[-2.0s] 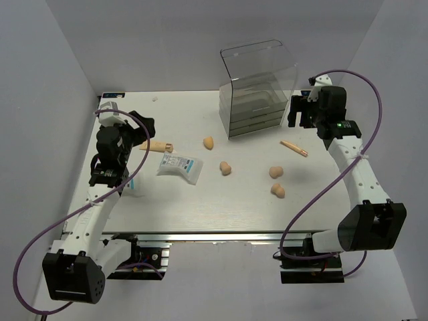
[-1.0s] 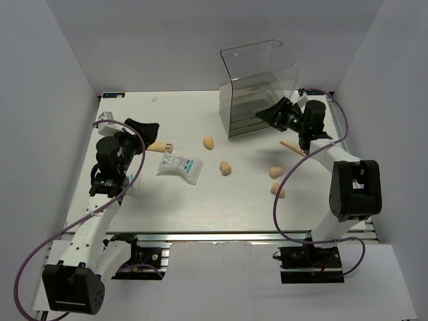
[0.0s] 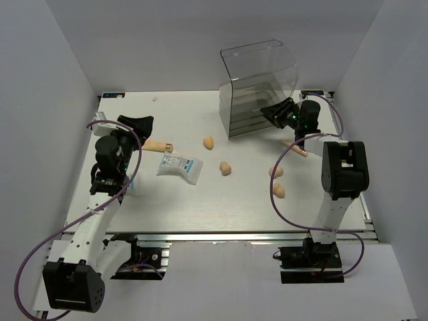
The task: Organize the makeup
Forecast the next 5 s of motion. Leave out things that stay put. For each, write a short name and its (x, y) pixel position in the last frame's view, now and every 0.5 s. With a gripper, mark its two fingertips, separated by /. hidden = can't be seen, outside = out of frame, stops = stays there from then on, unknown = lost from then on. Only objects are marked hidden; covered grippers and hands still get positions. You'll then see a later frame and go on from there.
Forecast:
robot's left gripper: (142, 127)/(151, 117) (142, 126)/(151, 115) (151, 124)/(160, 115) (184, 120)/(195, 113) (220, 116)/(233, 113) (222, 112)/(234, 109) (214, 114)/(227, 111) (215, 117)/(228, 114) (215, 118)/(228, 115) (218, 118)/(231, 115) (223, 116)/(237, 114)
robot's right gripper: (262, 109)/(264, 114) (261, 105)/(263, 109) (261, 107)/(261, 108) (266, 108)/(266, 108) (273, 99)/(273, 99) (265, 113)/(267, 117) (261, 109)/(262, 112) (259, 109)/(261, 113) (259, 106)/(260, 109) (260, 107)/(260, 107) (267, 104)/(267, 104)

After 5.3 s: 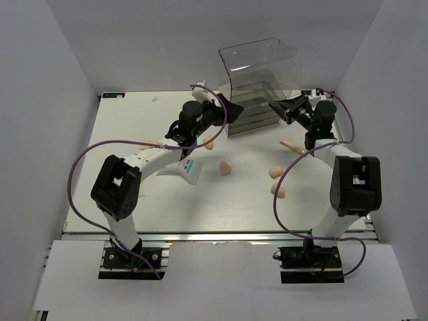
beige gourd-shaped makeup sponge: (276, 172) (276, 172) (276, 172) (276, 172) (276, 172) (273, 155) (268, 131) (261, 103) (261, 102) (263, 175) (263, 175)
robot's left gripper: (229, 110)/(242, 108) (242, 101)/(249, 101) (252, 97)/(253, 97) (251, 82)/(252, 81) (250, 74)/(250, 74) (250, 74)/(250, 74) (249, 72)/(249, 72) stops
robot's right gripper: (269, 103)/(269, 103) (270, 103)/(270, 103) (269, 112)/(273, 115) (277, 166)/(281, 155) (278, 178)/(277, 166) (272, 172)/(272, 169) (264, 127)/(264, 126) (260, 101)/(261, 100) (259, 106)/(260, 105) (260, 169)/(260, 168) (253, 177)/(255, 160)

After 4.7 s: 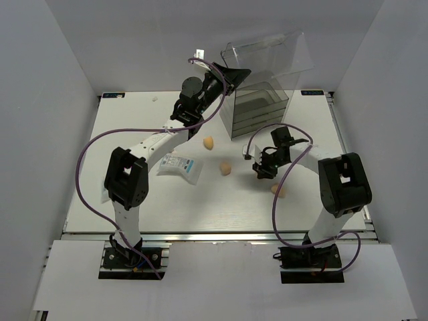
white packet with blue label: (180, 167) (180, 167) (180, 167) (180, 166) (179, 164) (208, 154) (259, 134) (267, 91) (264, 75) (250, 83) (248, 93)
robot's right gripper: (258, 178)/(258, 173) (239, 169)/(241, 150) (192, 180)/(198, 162) (171, 168)/(179, 151) (179, 159)/(179, 159) (208, 153)/(208, 153) (263, 138)/(263, 138) (267, 92)/(267, 92) (262, 80)/(262, 79) (253, 89)/(264, 75) (262, 112)/(266, 104)

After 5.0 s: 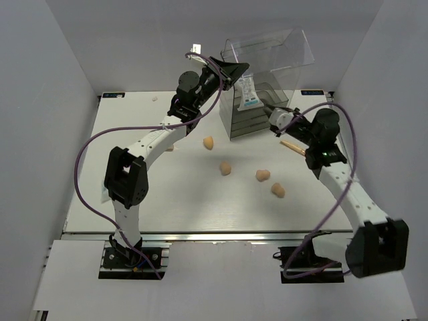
white packet with blue label: (124, 186) (124, 186) (124, 186) (124, 186) (124, 186) (124, 186) (124, 186) (124, 185) (126, 182) (179, 144) (240, 139)
robot's left gripper: (247, 65)/(247, 64) (248, 65)/(248, 65) (247, 64)/(247, 64) (247, 64)/(247, 64) (246, 66)/(248, 63) (203, 86)/(203, 86) (133, 174)/(142, 155) (121, 194)/(127, 175) (125, 183)/(126, 181) (178, 148)/(179, 147) (241, 149)/(243, 151)
robot's right gripper: (263, 109)/(265, 105) (266, 108)/(277, 88) (270, 88)/(283, 71) (270, 75)/(281, 60) (276, 63)/(278, 59) stops

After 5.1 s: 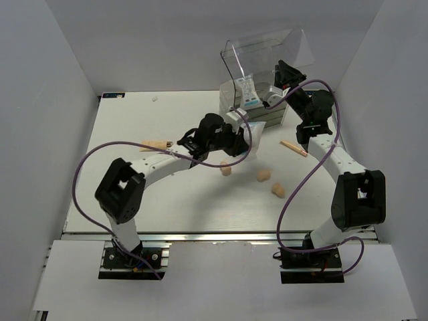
clear acrylic makeup organizer with lid and drawers: (262, 83) (262, 83) (264, 81) (264, 80) (262, 81) (261, 82) (260, 84) (259, 87) (258, 91) (256, 95) (255, 96)
white packet with blue label: (248, 93) (248, 93) (249, 92) (250, 91) (248, 92) (245, 96) (245, 97) (245, 99) stops
white packet with blue label: (250, 138) (256, 115) (258, 93) (259, 93) (254, 98) (259, 80) (258, 90) (259, 95) (261, 99) (262, 102) (263, 102)
robot's left gripper: (246, 145)/(248, 147) (254, 122)/(256, 123) (259, 102)/(262, 103) (252, 104)/(255, 105) (248, 106)/(250, 107) (252, 93)/(255, 94) (249, 94)/(261, 99) (251, 115)/(251, 115) (198, 131)/(211, 131) (178, 133)/(193, 126) (183, 133)/(183, 133)
robot's right gripper: (277, 64)/(279, 61) (277, 63)/(280, 60) (280, 61)/(283, 58) (281, 60)/(284, 57) (278, 59)/(281, 55) (276, 57)/(278, 54) (276, 57)/(278, 54) (275, 57)/(278, 54) (274, 74)/(277, 70) (266, 116)/(272, 102) (266, 124)/(267, 122)

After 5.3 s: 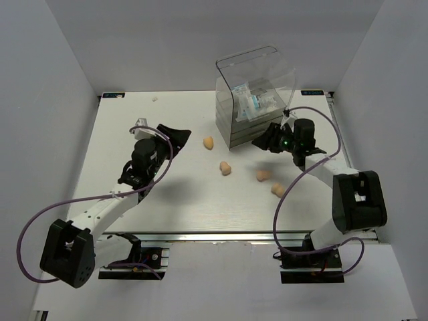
beige gourd-shaped makeup sponge: (278, 191) (278, 191) (278, 191) (278, 191) (278, 191) (278, 191) (278, 188) (276, 171) hidden hidden hidden
robot's left gripper: (181, 141)/(190, 131) (184, 140)/(189, 131) (184, 141)/(190, 132) (186, 139)/(191, 131) (192, 141)/(198, 133) (201, 140)/(206, 138) (202, 166)/(212, 161) (207, 169)/(218, 165) (211, 166)/(222, 163) (211, 167)/(222, 164) (215, 164)/(225, 160)
robot's right gripper: (252, 142)/(259, 143) (251, 129)/(255, 136) (260, 124)/(261, 128) (263, 126)/(263, 126) (269, 137)/(272, 142) (272, 148)/(278, 145) (270, 188)/(277, 180) (279, 195)/(280, 193) (276, 151)/(277, 150) (273, 120)/(274, 116) (274, 120)/(277, 113)

